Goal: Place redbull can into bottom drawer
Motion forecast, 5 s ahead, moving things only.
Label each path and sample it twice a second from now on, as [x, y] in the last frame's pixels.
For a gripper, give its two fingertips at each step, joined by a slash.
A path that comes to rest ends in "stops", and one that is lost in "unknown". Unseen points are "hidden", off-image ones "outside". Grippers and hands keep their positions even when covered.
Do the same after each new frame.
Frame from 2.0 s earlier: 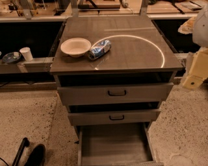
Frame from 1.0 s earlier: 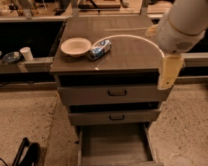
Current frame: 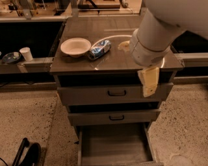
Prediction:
gripper with yellow fingers: [118, 48]/[148, 96] [100, 48]/[136, 88] [90, 46]/[129, 79] [84, 43]/[124, 70] [79, 40]/[118, 61] [80, 36]/[114, 55] [85, 33]/[115, 52] [89, 37]/[118, 54] [93, 40]/[121, 57] [97, 45]/[115, 57] [101, 46]/[111, 57]

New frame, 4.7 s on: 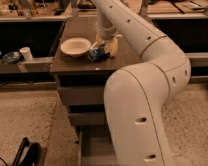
blue and silver Red Bull can: [100, 52] [101, 53] [109, 55] [121, 57] [130, 63] [137, 70] [144, 78] [149, 94] [147, 99] [140, 108] [130, 118]
gripper with yellow fingers: [99, 46]/[112, 57] [101, 47]/[110, 56] [111, 49]/[119, 60] [125, 53]/[132, 65] [134, 58]/[141, 71] [141, 65]/[148, 79] [148, 72]/[155, 86] [154, 89]/[160, 102] [152, 94]/[157, 107] [144, 103]/[149, 115] [134, 114]/[138, 126]

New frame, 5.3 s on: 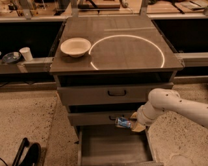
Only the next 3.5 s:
blue and silver Red Bull can: [126, 123] [124, 126] [122, 133] [121, 137] [120, 140] [119, 144] [119, 143] [122, 151]
gripper with yellow fingers: [130, 119]/[134, 131] [128, 122]/[131, 134] [126, 128]/[129, 140] [126, 134]/[127, 145] [125, 138]/[125, 149] [124, 142]/[122, 152] [124, 141]/[122, 150] [126, 135]/[123, 156]

